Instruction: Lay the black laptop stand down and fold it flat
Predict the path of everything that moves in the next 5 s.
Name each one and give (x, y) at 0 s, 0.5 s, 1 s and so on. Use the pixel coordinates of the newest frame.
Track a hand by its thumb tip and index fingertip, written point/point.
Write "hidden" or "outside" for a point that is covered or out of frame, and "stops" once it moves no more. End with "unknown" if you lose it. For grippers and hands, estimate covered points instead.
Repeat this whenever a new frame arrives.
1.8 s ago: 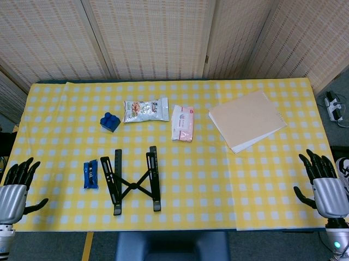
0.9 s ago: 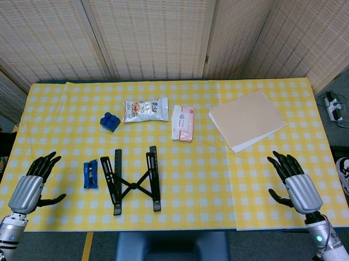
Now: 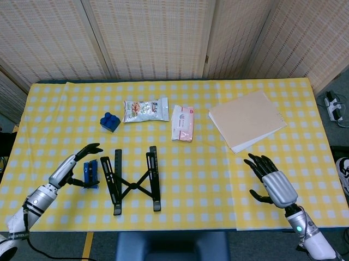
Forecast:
black laptop stand: (134, 182) (136, 184) (137, 186) (137, 190) (136, 191) stops
left hand: (99, 182)/(103, 150) (107, 188)/(115, 162) (109, 200)/(120, 177) (102, 217)/(115, 194) (99, 225)/(112, 201) (100, 224)/(113, 201) (100, 224)/(113, 201) (101, 224)/(114, 201) (102, 224)/(115, 200) (102, 218)/(113, 194) (102, 213)/(110, 190)
right hand: (250, 190)/(244, 160) (241, 188)/(235, 157) (226, 189)/(219, 157) (203, 197)/(191, 165) (178, 205)/(163, 172) (162, 208)/(147, 179) (159, 212)/(145, 191) (163, 212)/(148, 197) (166, 212)/(151, 200) (166, 216)/(151, 200) (166, 217)/(151, 196)

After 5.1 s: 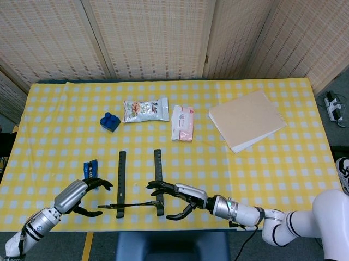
black laptop stand: (138, 193) (138, 193) (138, 193) (136, 195) (136, 194) (137, 189) (139, 187) (139, 185) (141, 181) stops
left hand: (103, 213)/(110, 190) (108, 215)/(115, 197) (119, 216)/(123, 202) (120, 221)/(124, 208) (117, 215)/(121, 200) (114, 202)/(118, 187) (111, 194)/(116, 168) (101, 186)/(102, 155) (81, 178)/(77, 149) (77, 178)/(78, 153) (102, 174)/(113, 151)
right hand: (166, 217)/(151, 195) (171, 209)/(159, 186) (173, 208)/(161, 185) (175, 208)/(162, 185) (176, 208)/(163, 185) (177, 208)/(164, 185) (178, 208)/(165, 185) (180, 207)/(167, 182) (192, 200)/(181, 171) (214, 188)/(207, 157) (213, 192)/(197, 165)

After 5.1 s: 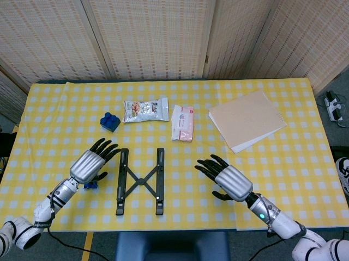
black laptop stand: (141, 181) (141, 181) (141, 181) (141, 181) (141, 181) (141, 181) (141, 181) (140, 185) (140, 190) stops
left hand: (107, 173)/(121, 150) (109, 162)/(124, 139) (114, 163)/(129, 141) (118, 165)/(132, 143) (120, 167)/(134, 145) (120, 167)/(135, 145) (122, 168)/(136, 146) (126, 171)/(139, 148) (131, 173)/(144, 149) (128, 170)/(140, 145) (119, 164)/(128, 136)
right hand: (213, 192)/(195, 167) (199, 196)/(178, 173) (189, 193)/(167, 173) (179, 193)/(157, 174) (173, 193)/(152, 176) (167, 192)/(145, 177) (162, 191)/(138, 177) (156, 193)/(132, 184) (151, 198)/(127, 192) (149, 198)/(126, 195) (151, 195)/(131, 192)

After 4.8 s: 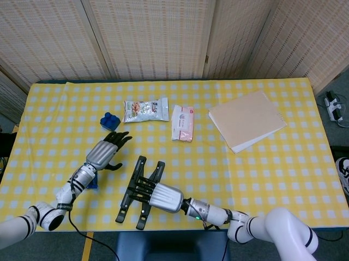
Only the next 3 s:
left hand: (122, 164)/(132, 137) (115, 164)/(122, 135) (110, 162)/(116, 132) (108, 161)/(114, 132) (107, 161)/(113, 131) (108, 161)/(113, 131) (87, 156)/(89, 125)
right hand: (149, 198)/(129, 196) (153, 190)/(135, 186) (153, 188)/(129, 183) (150, 189)/(128, 182) (148, 188)/(128, 180) (146, 181)/(130, 171) (187, 166)/(166, 144)

